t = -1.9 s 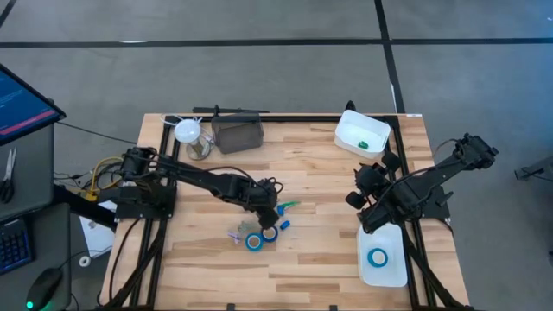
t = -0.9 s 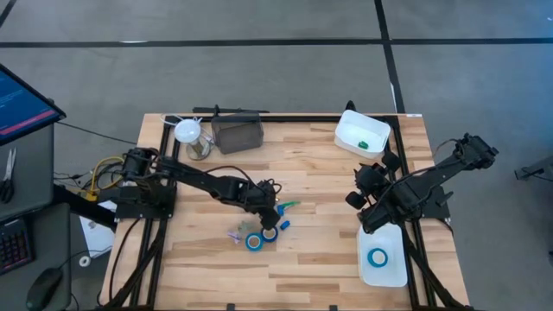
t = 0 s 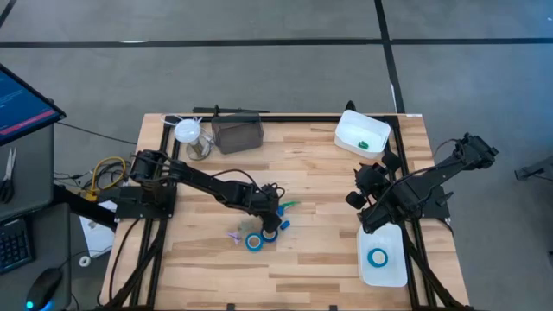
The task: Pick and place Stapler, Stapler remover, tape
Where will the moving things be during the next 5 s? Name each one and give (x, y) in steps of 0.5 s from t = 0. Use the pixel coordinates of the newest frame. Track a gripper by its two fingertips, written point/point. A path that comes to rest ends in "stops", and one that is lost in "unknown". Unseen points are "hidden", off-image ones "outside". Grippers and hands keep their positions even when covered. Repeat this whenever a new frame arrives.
robot's left gripper: (271, 210)/(272, 211) (275, 182)/(276, 183) (252, 123)/(253, 124) (241, 113)/(242, 114) (242, 123)/(243, 123) (241, 123)/(244, 126) (240, 122)/(245, 127) (259, 132)/(261, 135) (250, 163)/(250, 163) (238, 177)/(238, 177) (235, 179)/(235, 179)
robot's right gripper: (355, 168)/(359, 164) (355, 168)/(359, 164) (355, 168)/(359, 164) (354, 169)/(358, 164) (354, 169)/(358, 164) (354, 169)/(359, 164) (354, 169)/(359, 164) (354, 171)/(358, 166) (353, 175)/(356, 170) (334, 195)/(336, 188) (316, 197)/(317, 191)

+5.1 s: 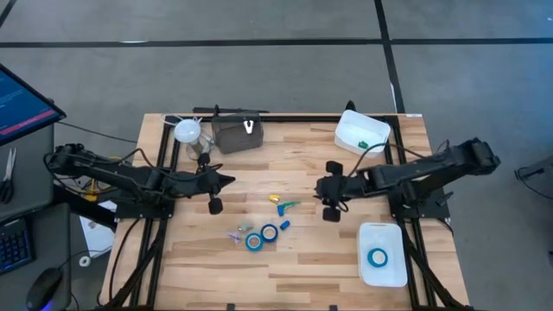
green staple remover: (290, 204) (290, 204) (290, 204) (287, 199) (315, 158) hidden hidden hidden hidden hidden hidden
robot's right gripper: (313, 196)/(314, 190) (303, 202)/(304, 197) (297, 203)/(297, 198) (297, 198)/(297, 197) (326, 160)/(326, 160) (364, 136)/(364, 136) (370, 135)/(370, 135) (367, 140)/(367, 140) (367, 137)/(369, 136) (357, 137)/(360, 134) (325, 167)/(326, 164)

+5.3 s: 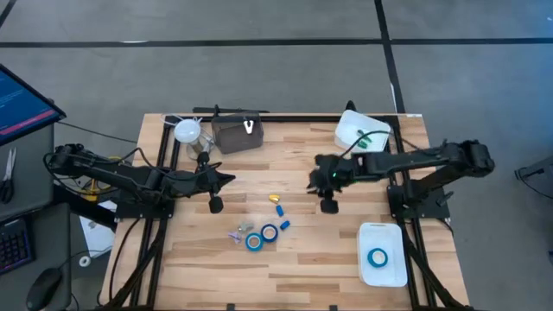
small blue stapler: (284, 225) (284, 225) (284, 225) (284, 225) (284, 225) (284, 225) (283, 221) (291, 184) (322, 135) hidden hidden
robot's right gripper: (307, 193)/(306, 189) (295, 209)/(294, 205) (287, 221)/(286, 218) (290, 225)/(286, 218) (289, 225)/(286, 219) (287, 227)/(284, 221) (286, 220)/(285, 218) (294, 185)/(293, 182) (325, 137)/(326, 134) (348, 121)/(350, 120) (349, 133)/(351, 132)

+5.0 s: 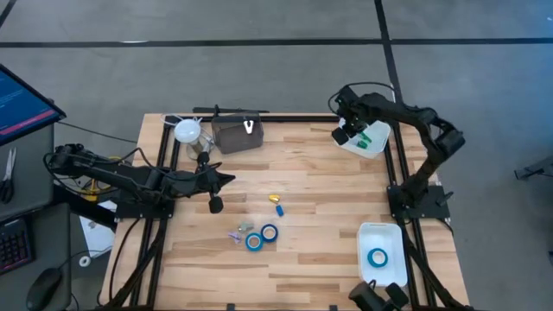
robot's left gripper: (235, 177)/(235, 177) (235, 177)/(235, 177) (235, 177)/(235, 177) (235, 177)/(235, 177) (235, 186)/(236, 187) (232, 208)/(232, 209) (227, 224)/(227, 227) (228, 229)/(225, 235) (231, 228)/(228, 237) (231, 231)/(230, 235) (229, 235)/(229, 236)
robot's right gripper: (349, 133)/(351, 132) (348, 139)/(352, 136) (348, 133)/(354, 127) (316, 142)/(318, 138) (317, 166)/(317, 166) (316, 173)/(316, 173) stops

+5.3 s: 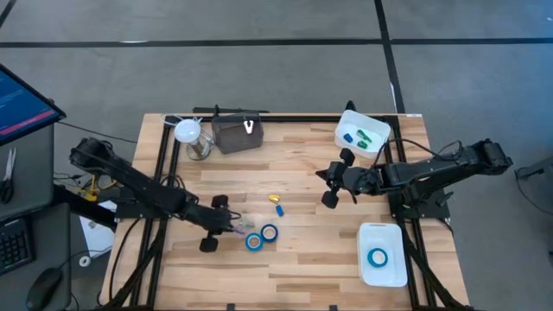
purple staple remover: (239, 230) (234, 177) (233, 134) (241, 122) (237, 129) (235, 134) (235, 135) hidden hidden (235, 135) (235, 135)
robot's left gripper: (232, 230)/(232, 231) (230, 178)/(230, 178) (229, 138)/(229, 138) (235, 125)/(235, 126) (231, 127)/(232, 128) (231, 132)/(231, 132) (230, 130)/(233, 133) (245, 138)/(246, 139) (244, 177)/(244, 177) (239, 187)/(239, 187) (239, 188)/(239, 189)
robot's right gripper: (316, 173)/(316, 173) (316, 173)/(316, 173) (316, 173)/(316, 173) (316, 173)/(316, 173) (317, 173)/(317, 173) (317, 173)/(317, 173) (317, 174)/(317, 173) (316, 177)/(316, 177) (314, 189)/(314, 189) (313, 189)/(313, 189) (294, 213)/(294, 213)

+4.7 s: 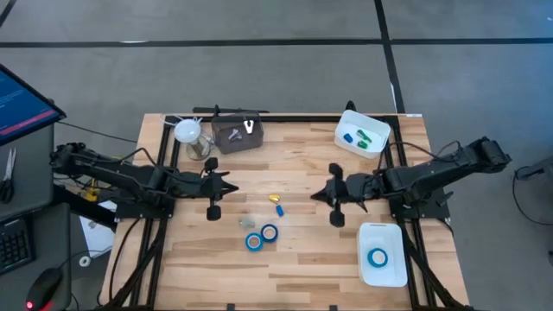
robot's right gripper: (311, 198)/(311, 198) (287, 217)/(287, 217) (280, 226)/(278, 219) (278, 238)/(274, 230) (276, 241)/(272, 233) (276, 241)/(272, 235) (276, 234)/(275, 233) (297, 210)/(297, 208) (340, 217)/(340, 216) (363, 234)/(364, 233) (370, 243)/(371, 242)

